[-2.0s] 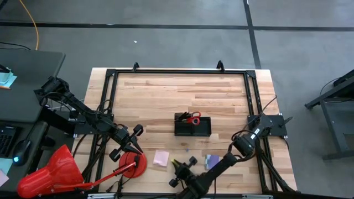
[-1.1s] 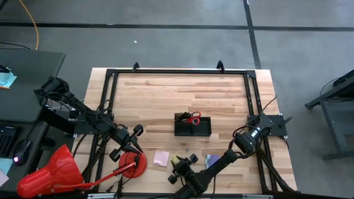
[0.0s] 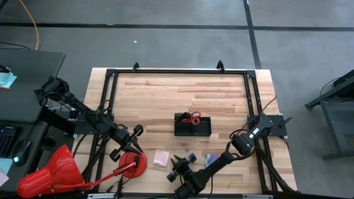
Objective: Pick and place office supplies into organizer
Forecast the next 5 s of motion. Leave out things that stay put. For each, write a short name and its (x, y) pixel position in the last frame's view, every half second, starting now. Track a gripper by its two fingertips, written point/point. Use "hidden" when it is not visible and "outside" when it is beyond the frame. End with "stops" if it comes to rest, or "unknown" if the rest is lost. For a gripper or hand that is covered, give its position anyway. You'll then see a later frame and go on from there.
small yellow sticky note pad: (176, 160) (173, 161) (173, 157) (178, 144) hidden hidden hidden hidden hidden hidden hidden
robot's right gripper: (172, 158)/(174, 156) (169, 159)/(170, 158) (171, 154)/(172, 153) (176, 139)/(177, 139) (168, 142)/(169, 142) (162, 153)/(162, 152) (168, 148)/(169, 147) (176, 136)/(177, 135) (181, 134)/(182, 133) (182, 131)/(183, 131) (179, 130)/(185, 128)

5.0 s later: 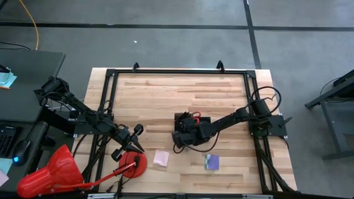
robot's right gripper: (179, 130)/(185, 128) (174, 139)/(181, 133) (182, 161)/(188, 153) (179, 153)/(184, 147) (182, 151)/(188, 144) (184, 150)/(190, 145) (185, 150)/(189, 146) (186, 148)/(187, 147) (185, 148)/(186, 147) (178, 149)/(179, 148) (175, 145)/(176, 144)

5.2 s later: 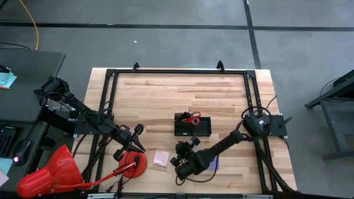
robot's left gripper: (145, 152)/(145, 153) (145, 152)/(145, 153) (145, 152)/(145, 153) (145, 152)/(145, 153) (146, 152)/(145, 153) (146, 151)/(146, 152) (149, 146)/(148, 148) stops
robot's right gripper: (176, 143)/(177, 142) (179, 137)/(180, 136) (178, 130)/(180, 129) (177, 130)/(181, 127) (180, 140)/(184, 136) (194, 173)/(197, 168) (214, 179)/(216, 173) (212, 170)/(213, 164) (213, 168)/(215, 162) (209, 170)/(210, 169) (207, 166)/(207, 166)

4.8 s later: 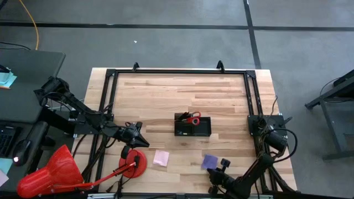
purple sticky note pad: (210, 163) (209, 156) (207, 159) (206, 158) (206, 158) (204, 161) (202, 164) (201, 165) (200, 166) (200, 161) (201, 156)
robot's right gripper: (208, 169)/(208, 169) (206, 160)/(206, 160) (212, 157)/(212, 156) (205, 162)/(212, 154) (204, 161)/(211, 153) (205, 163)/(211, 156) (203, 167)/(208, 161) (203, 161)/(204, 160) (199, 167)/(203, 160) (198, 168)/(204, 158) (199, 160)/(200, 158)

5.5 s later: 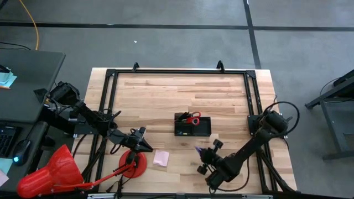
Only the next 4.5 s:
purple sticky note pad: (201, 151) hidden hidden hidden hidden (203, 142) stops
robot's right gripper: (199, 149)/(199, 149) (202, 128)/(202, 128) (198, 125)/(201, 123) (197, 125)/(206, 118) (198, 138)/(206, 129) (201, 154)/(206, 143) (206, 150)/(209, 140) (206, 147)/(207, 143) (206, 147)/(206, 146) (207, 143)/(207, 143)

